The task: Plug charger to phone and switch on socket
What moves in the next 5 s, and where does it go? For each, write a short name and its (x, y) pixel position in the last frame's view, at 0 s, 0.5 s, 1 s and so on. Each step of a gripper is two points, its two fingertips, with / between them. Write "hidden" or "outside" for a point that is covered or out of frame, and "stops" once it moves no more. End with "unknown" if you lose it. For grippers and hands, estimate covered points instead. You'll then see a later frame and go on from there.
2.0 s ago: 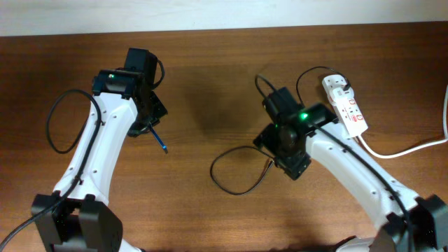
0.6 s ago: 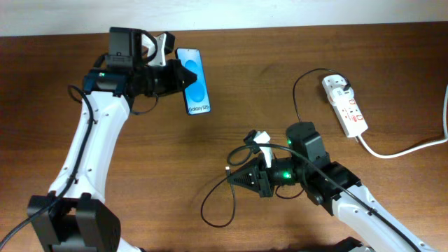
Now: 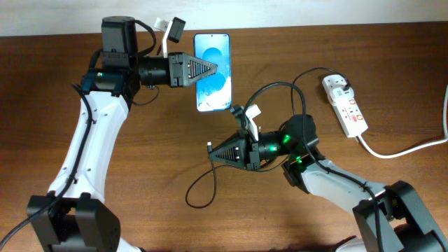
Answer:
blue Galaxy smartphone: (213, 72) (211, 80) (212, 81) (212, 81) (212, 81) (211, 80) (213, 81) (215, 83) (216, 83) (215, 80) (209, 78)
robot's left gripper: (215, 67)/(215, 67) (212, 76)/(213, 75) (214, 76)/(214, 76) (214, 76)/(214, 76) (214, 76)/(214, 76) (214, 76)/(214, 76) (217, 77)/(217, 77) (218, 79)/(219, 79) (219, 78)/(220, 78) (211, 73)/(212, 73) (212, 74)/(212, 73)
robot's right gripper: (211, 154)/(211, 154) (219, 141)/(219, 141) (218, 134)/(218, 134) (212, 136)/(212, 136) (214, 132)/(214, 132) (215, 131)/(215, 131) (215, 132)/(215, 132) (217, 134)/(217, 133) (215, 132)/(215, 132) stops

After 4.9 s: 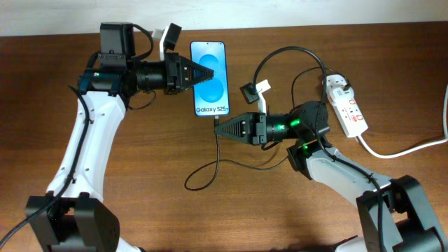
blue Galaxy smartphone: (209, 78) (209, 78) (209, 78) (211, 79) (212, 82) (218, 87) (216, 86) (216, 85) (214, 85) (202, 79) (202, 79)
robot's left gripper: (212, 74)/(212, 73) (212, 74)/(212, 73) (212, 74)/(212, 73) (214, 75)/(214, 74) (215, 78)/(215, 78) (222, 84)/(222, 84) (219, 84)/(220, 84) (220, 82)/(220, 82) (218, 79)/(218, 79) (204, 74)/(205, 73) (204, 74)/(205, 73)
robot's right gripper: (216, 129)/(216, 129) (214, 131)/(214, 131) (214, 129)/(214, 129) (213, 130)/(213, 130) (214, 133)/(214, 133) (219, 137)/(219, 136) (217, 137)/(217, 137) (214, 136)/(214, 136) (214, 135)/(214, 135) (212, 130)/(212, 130) (207, 131)/(207, 131)

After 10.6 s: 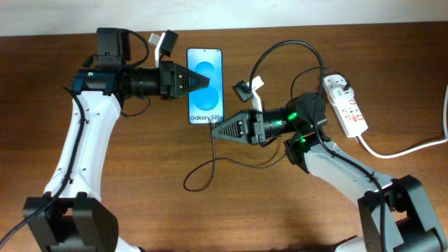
blue Galaxy smartphone: (205, 86) (206, 84) (204, 83) (204, 84) (164, 69) (151, 68) (153, 69) (153, 71) (153, 71) (173, 79) (198, 87)
black charger cable: (255, 167) (253, 167) (253, 167) (254, 168) (255, 170) (258, 167) (262, 150) (259, 159) (259, 159) (257, 162) (255, 164)
robot's left gripper: (209, 82)/(209, 82) (210, 79)/(210, 79) (206, 78)/(206, 78) (207, 79)/(207, 78) (191, 69)/(191, 69) (153, 63)/(153, 63) (154, 64)/(154, 64) (155, 66)/(155, 66) (155, 67)/(155, 66) (159, 68)/(159, 68) (213, 86)/(214, 85)
robot's right gripper: (213, 129)/(213, 129) (205, 132)/(205, 132) (205, 134)/(205, 133) (205, 134)/(205, 134) (206, 137)/(206, 137) (213, 140)/(221, 139) (233, 148)/(250, 148) (254, 183)/(271, 194) (250, 186)/(259, 193) (255, 197)/(255, 197) (250, 198)/(250, 198)

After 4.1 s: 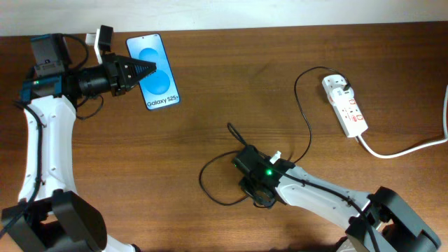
blue Galaxy smartphone: (153, 71) (178, 80) (203, 89) (218, 96) (218, 98) (218, 98) (219, 98) (220, 98) (216, 96) (200, 89) (200, 89)
black charger cable: (259, 160) (257, 162) (255, 165) (253, 162) (251, 152) (251, 160) (251, 159) (251, 157) (249, 157) stops
robot's left gripper: (155, 67)/(155, 66) (171, 71)/(171, 70) (218, 89)/(218, 89) (222, 91)/(222, 91) (222, 94)/(222, 94) (222, 94)/(222, 94) (223, 95)/(223, 95) (223, 94)/(223, 94) (223, 94)/(223, 94) (203, 84)/(203, 84) (202, 83)/(202, 83)
robot's right gripper: (251, 190)/(255, 193) (253, 199)/(253, 199) (241, 195)/(241, 195) (212, 175)/(213, 175) (216, 157)/(217, 157) (211, 167)/(211, 167) (212, 164)/(212, 164) (213, 162)/(213, 162) (211, 161)/(211, 161) (206, 157)/(206, 157) (204, 157)/(204, 157)

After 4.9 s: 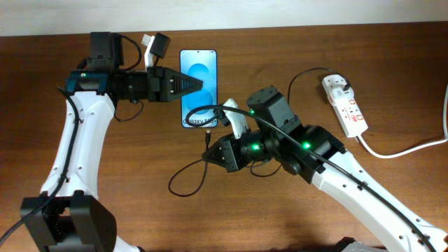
blue Galaxy smartphone: (199, 88) (203, 90) (206, 92) (206, 93) (206, 93) (205, 92) (198, 89) (198, 95) stops
black charger cable: (246, 156) (246, 158) (246, 160) (247, 157) (248, 154) (247, 155) (260, 166) (262, 165) (263, 166) (265, 167) (253, 177)
robot's left gripper: (202, 83)/(202, 83) (206, 86)/(206, 86) (210, 88)/(210, 88) (209, 88)/(210, 88) (209, 88)/(209, 88) (209, 88)/(209, 88) (201, 84)/(201, 84) (200, 90)/(200, 90) stops
robot's right gripper: (204, 157)/(204, 157) (204, 157)/(204, 157) (201, 163)/(201, 163) (205, 156)/(205, 156) (203, 155)/(203, 155) (201, 156)/(201, 156) (231, 174)/(232, 174) (249, 154)/(262, 157) (266, 176)/(296, 192) (267, 200)/(272, 205) (240, 193)/(241, 193)

